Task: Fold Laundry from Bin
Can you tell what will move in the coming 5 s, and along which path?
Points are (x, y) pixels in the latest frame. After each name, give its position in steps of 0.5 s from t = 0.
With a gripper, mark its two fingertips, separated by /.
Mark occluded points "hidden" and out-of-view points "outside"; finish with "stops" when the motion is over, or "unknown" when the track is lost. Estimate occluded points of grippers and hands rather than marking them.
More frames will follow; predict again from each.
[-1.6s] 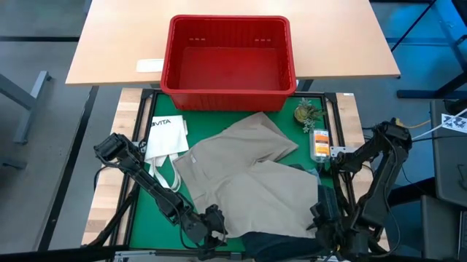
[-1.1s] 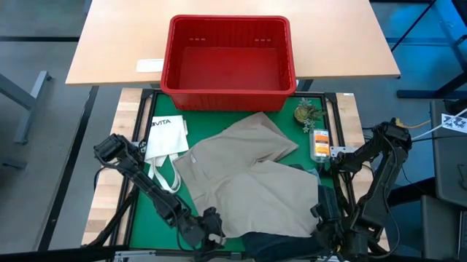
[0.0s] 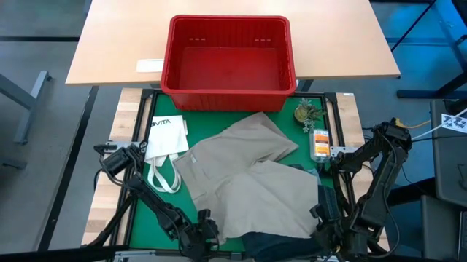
beige shorts: (247, 179) (248, 179) (246, 183) (245, 176) (243, 166) (240, 159) (236, 153) (234, 149) stops
left gripper: (217, 231)/(215, 242) (214, 234)/(213, 238) (211, 241)/(211, 244) (207, 232)/(207, 235) (203, 220)/(202, 223) (197, 201)/(197, 204) (191, 179)/(190, 182) (188, 167)/(187, 170) (188, 165)/(188, 171) (186, 166)/(188, 176) (182, 170)/(187, 184)
right gripper: (313, 234)/(315, 237) (313, 234)/(315, 237) (315, 236)/(317, 238) (311, 199)/(312, 201) (305, 152)/(306, 155) (289, 131)/(290, 134) (271, 117)/(273, 120) (258, 110)/(260, 113) (255, 111)/(258, 114) (256, 109)/(261, 115) (257, 108)/(263, 116)

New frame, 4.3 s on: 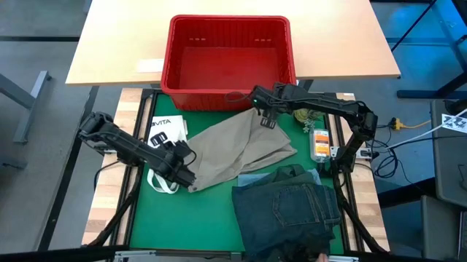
left gripper: (189, 164)/(190, 172) (182, 168)/(186, 181) (182, 173)/(188, 187) (184, 169)/(187, 181) (178, 162)/(180, 169) (180, 165)/(180, 169) stops
right gripper: (255, 109)/(260, 114) (257, 108)/(263, 116) (257, 108)/(263, 116) (256, 108)/(262, 116) (252, 110)/(258, 119) (248, 126)/(252, 135) (257, 134)/(261, 143) (264, 119)/(268, 129) (266, 111)/(270, 121) (267, 114)/(271, 124) (268, 118)/(271, 127)

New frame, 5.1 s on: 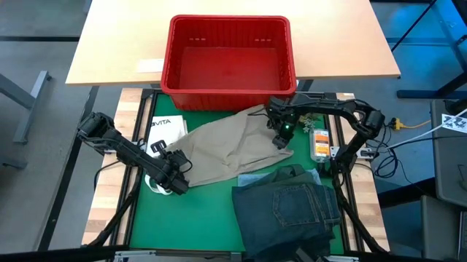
beige shorts: (228, 147) (231, 152) (232, 153) (231, 152) (229, 153) (225, 155) (220, 158) (216, 161) stops
left gripper: (181, 167)/(182, 170) (180, 167)/(181, 171) (181, 167)/(181, 173) (184, 167)/(184, 177) (190, 170)/(191, 182) (195, 176)/(194, 187) (198, 182)/(195, 193) (202, 184)/(197, 194) (208, 169)/(203, 180) (213, 154)/(209, 166) (216, 146)/(213, 157)
right gripper: (268, 119)/(271, 128) (279, 124)/(282, 133) (282, 126)/(285, 136) (274, 128)/(276, 138) (253, 133)/(253, 143) (242, 135)/(242, 146) (239, 135)/(239, 146) (237, 136)/(237, 146) (239, 141)/(239, 151) (241, 145)/(242, 155) (242, 145)/(243, 155)

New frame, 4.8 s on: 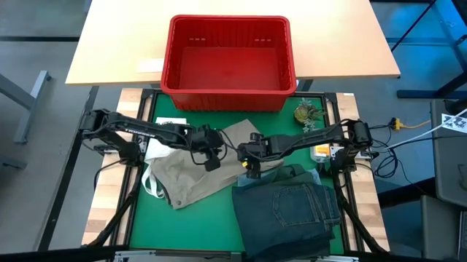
left gripper: (216, 146)/(213, 157) (215, 146)/(212, 158) (215, 146)/(211, 159) (214, 143)/(210, 155) (212, 139)/(210, 151) (211, 135)/(209, 146) (202, 138)/(199, 149) (196, 146)/(193, 157) (189, 153)/(185, 163) (191, 154)/(187, 164) (194, 158)/(189, 170)
right gripper: (242, 148)/(243, 158) (242, 141)/(242, 151) (241, 134)/(242, 145) (245, 138)/(246, 148) (250, 145)/(251, 154) (255, 151)/(257, 160) (243, 140)/(243, 150) (235, 134)/(236, 144) (236, 132)/(237, 142) (238, 128)/(241, 138) (240, 132)/(243, 142)

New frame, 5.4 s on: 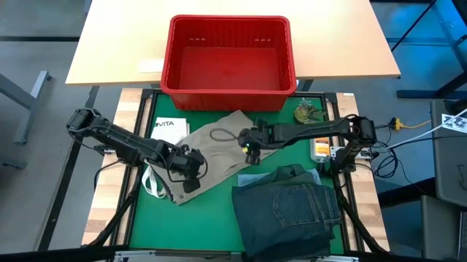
left gripper: (197, 163)/(191, 175) (197, 170)/(192, 181) (200, 175)/(194, 186) (196, 181)/(190, 192) (199, 179)/(193, 189) (203, 174)/(197, 185) (192, 163)/(186, 174) (183, 156)/(177, 167) stops
right gripper: (242, 138)/(243, 148) (250, 149)/(251, 159) (257, 148)/(258, 157) (258, 145)/(261, 154) (255, 144)/(258, 154) (252, 144)/(254, 154) (237, 169)/(239, 180) (222, 192)/(224, 204) (212, 200)/(216, 211) (207, 199)/(211, 209) (202, 198)/(205, 207)

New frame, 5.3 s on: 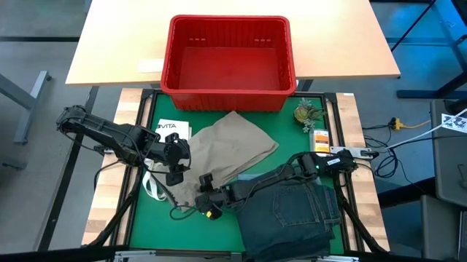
beige shorts: (212, 160) (215, 159) (219, 158) (222, 157) (223, 157) (223, 157) (222, 158) (221, 159) (222, 160) (227, 161) (225, 161)
left gripper: (183, 155)/(177, 166) (182, 157)/(175, 168) (180, 159)/(174, 170) (176, 176)/(173, 188) (174, 184)/(175, 198) (177, 186)/(181, 199) (176, 188)/(181, 198) (174, 187)/(177, 193) (173, 183)/(175, 185) (180, 176)/(183, 179) (181, 183)/(183, 186)
right gripper: (198, 197)/(202, 206) (202, 198)/(204, 204) (205, 199)/(207, 202) (207, 198)/(209, 201) (208, 198)/(209, 201) stops

